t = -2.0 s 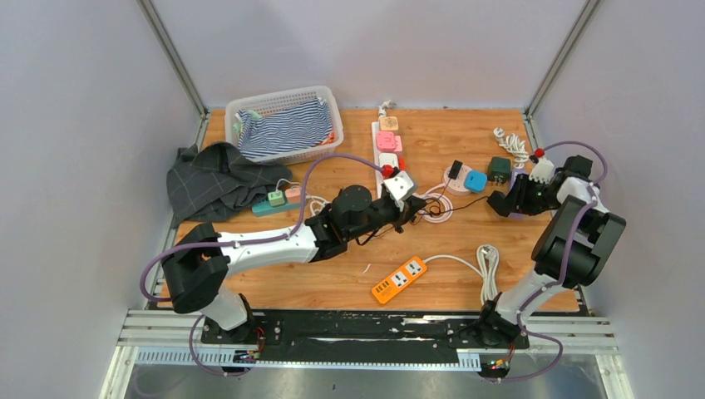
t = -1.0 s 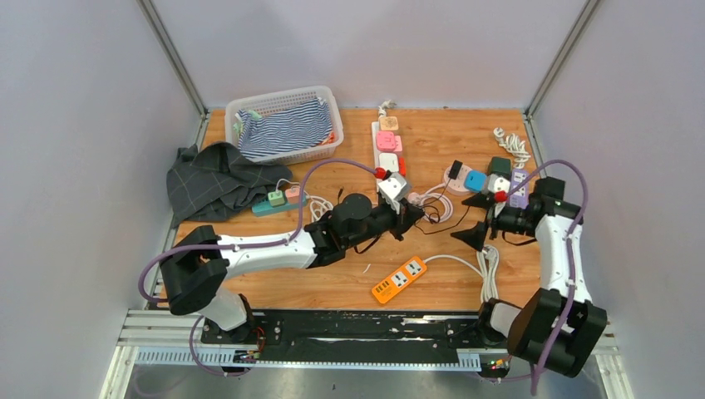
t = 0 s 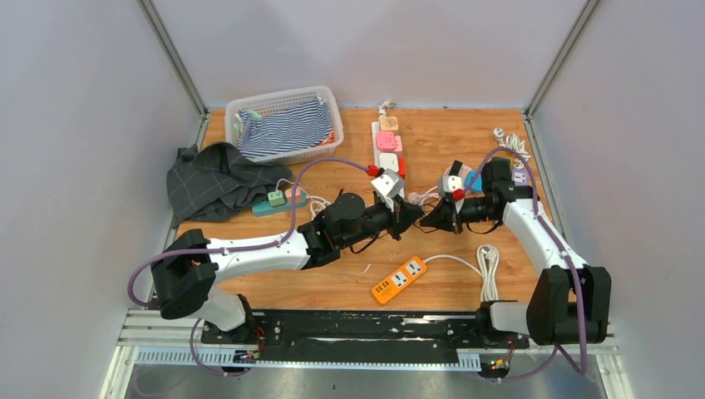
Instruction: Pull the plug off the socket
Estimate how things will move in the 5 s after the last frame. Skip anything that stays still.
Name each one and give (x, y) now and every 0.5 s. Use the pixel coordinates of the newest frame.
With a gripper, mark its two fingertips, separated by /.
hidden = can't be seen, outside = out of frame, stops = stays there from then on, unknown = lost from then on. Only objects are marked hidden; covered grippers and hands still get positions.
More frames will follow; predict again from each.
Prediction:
thin black cable: (427, 219) (417, 219) (409, 219) (414, 216) (418, 213) (467, 194) (516, 177) (477, 191) (431, 206) (431, 211) (432, 217)
thin pale pink cable: (363, 198) (363, 200) (363, 202) (362, 196) (359, 190) (352, 186) (344, 185) (340, 189) (340, 197) (346, 198) (353, 192)
robot's left gripper: (424, 211)/(424, 211) (378, 211)/(400, 238) (373, 199)/(389, 229) (394, 210)/(394, 210) (337, 195)/(337, 195) (304, 188)/(304, 188) (270, 186)/(270, 186) (264, 188)/(264, 188) (276, 187)/(276, 187) (282, 192)/(301, 190) (296, 165)/(317, 172)
robot's right gripper: (420, 223)/(420, 222) (428, 220)/(429, 220) (430, 223)/(430, 223) (430, 224)/(430, 223) (480, 196)/(480, 195) (551, 173)/(551, 173) (595, 171)/(595, 171) (553, 177)/(553, 177) (508, 210)/(509, 209) (489, 239)/(490, 238) (482, 241)/(483, 239)

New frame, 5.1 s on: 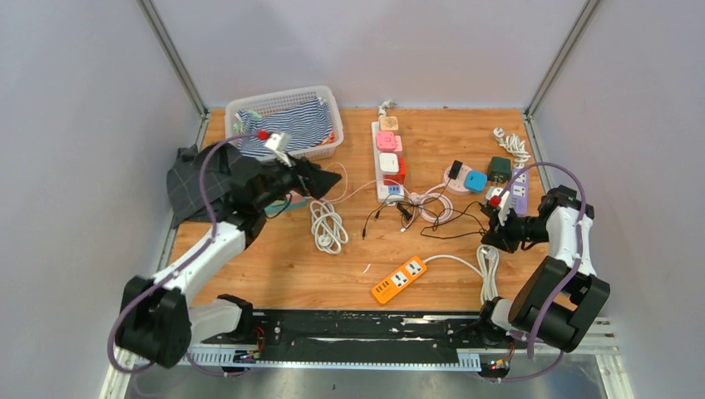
thin black cable: (432, 218) (433, 225) (434, 233) (425, 243) (421, 248) (419, 249) (426, 246) (440, 239) (456, 237) (469, 234) (479, 227)
thin pale pink cable: (355, 191) (363, 190) (363, 190) (356, 192) (351, 199) (350, 202) (345, 195) (334, 180) (316, 186) (306, 204) (305, 214)
robot's left gripper: (322, 167)/(341, 176) (358, 185)/(374, 197) (365, 192)/(365, 192) (359, 188)/(359, 188) (357, 194)/(357, 194) (356, 196)/(356, 196) (352, 196)/(352, 196) (340, 196)/(340, 196) (282, 174)/(282, 174) (293, 183)/(294, 183) (292, 196)/(299, 196)
robot's right gripper: (482, 241)/(482, 239) (480, 242)/(481, 240) (484, 249)/(487, 241) (480, 250)/(488, 221) (419, 229)/(415, 198) (402, 228)/(394, 206) (394, 234)/(390, 227) (409, 218)/(409, 217) (519, 181)/(519, 181) (575, 144)/(575, 144) (541, 164)/(542, 163)

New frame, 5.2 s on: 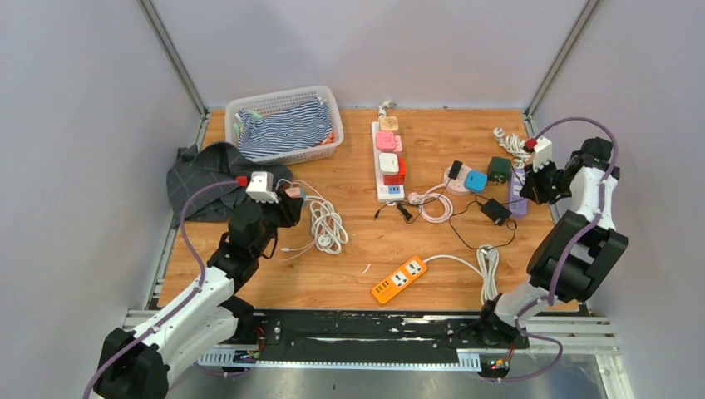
black power adapter: (496, 212) (496, 211) (496, 211) (496, 199) (496, 184) (497, 169) hidden hidden (497, 164) stops
dark green cube socket: (499, 170) hidden hidden hidden hidden hidden hidden (501, 142) stops
thin black cable: (483, 224) (479, 229) (475, 233) (479, 229) (485, 222) (491, 216) (498, 217) (505, 222) (500, 220) (498, 217) (497, 215)
thin pale pink cable: (304, 218) (304, 219) (304, 219) (304, 219) (304, 219) (304, 219) (304, 219) (304, 219) (299, 222) (291, 225) (291, 224)
robot's left gripper: (291, 197)/(302, 197) (284, 200)/(308, 200) (284, 201)/(308, 202) (284, 201)/(308, 202) (284, 201)/(308, 202) (283, 201)/(308, 202) (282, 200)/(310, 203) (297, 204)/(322, 213) (303, 198)/(328, 203) (273, 193)/(305, 191) (288, 192)/(318, 204)
robot's right gripper: (521, 193)/(521, 193) (500, 211)/(502, 210) (494, 209)/(504, 200) (496, 215)/(505, 206) (500, 182)/(509, 174) (494, 165)/(509, 152) (506, 172)/(527, 154) (465, 203)/(480, 184) (430, 250)/(429, 222) (431, 258)/(425, 226) (417, 282)/(397, 257)

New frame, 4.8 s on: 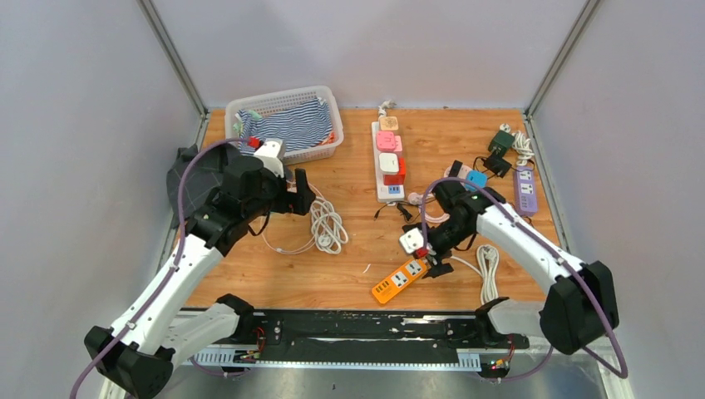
orange power strip: (399, 280) (399, 280) (400, 281) (400, 281) (439, 256) (488, 230) (522, 233) (520, 232) (517, 232) (519, 231) (523, 230)
bundled white cord: (487, 272) (487, 272) (487, 272) (487, 272) (511, 275) (543, 282) (573, 301) (560, 285) (546, 270) hidden hidden
robot's left gripper: (284, 189)/(315, 195) (281, 207)/(310, 221) (275, 199)/(305, 213) stops
robot's right gripper: (422, 277)/(405, 249) (408, 284)/(389, 260) (408, 292)/(392, 274) (406, 289)/(395, 276) (424, 275)/(416, 259) (487, 235)/(497, 222) (514, 240)/(528, 232) (520, 215)/(528, 200) (519, 224)/(523, 208) (516, 240)/(521, 227) (516, 221)/(530, 198)

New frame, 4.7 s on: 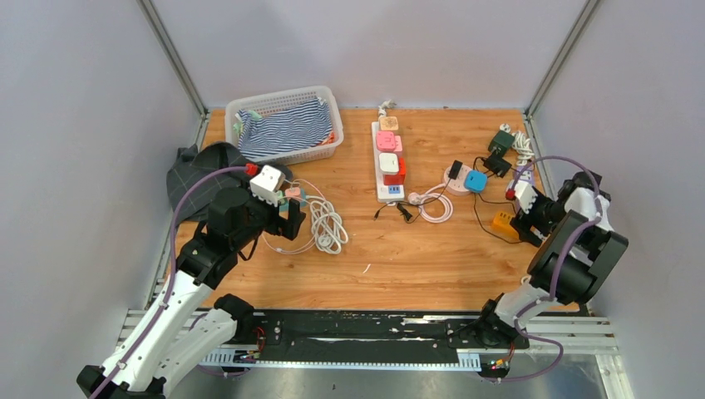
robot's left gripper: (275, 199)/(305, 213) (283, 198)/(312, 213) (302, 208)/(325, 215) (284, 178)/(314, 189) (263, 188)/(296, 202) (262, 185)/(293, 202) (253, 171)/(274, 187) (248, 193)/(260, 206) (265, 196)/(276, 209) (275, 197)/(284, 208) (278, 187)/(291, 203)
robot's right gripper: (521, 239)/(532, 217) (486, 217)/(498, 192) (449, 225)/(455, 200) (446, 230)/(453, 204) (447, 235)/(454, 209) (449, 237)/(456, 210) (447, 241)/(454, 212) stops

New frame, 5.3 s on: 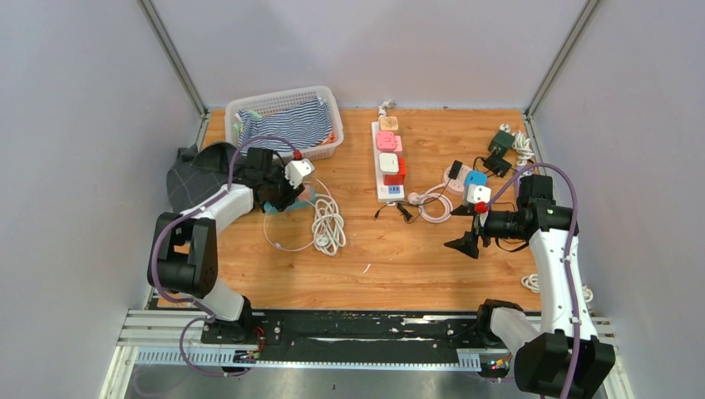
teal power strip with plugs: (290, 201) (304, 213) (331, 231) (348, 237) (354, 239) (354, 238) (354, 238) (356, 238) stops
coiled white cord: (328, 226) (337, 229) (368, 244) (390, 245) (400, 246) stops
thin pale pink cable: (295, 220) (312, 225) (342, 241) (362, 247) (372, 249) (372, 249) (375, 250) (378, 249) stops
robot's left gripper: (287, 192)/(294, 202) (307, 206)/(311, 212) (333, 225)/(338, 230) (357, 231)/(373, 243) (354, 206)/(379, 226) (299, 215)/(325, 224) (325, 235)/(342, 244) (349, 231)/(363, 241) (354, 231)/(366, 238) (359, 231)/(365, 235) (360, 233)/(374, 243)

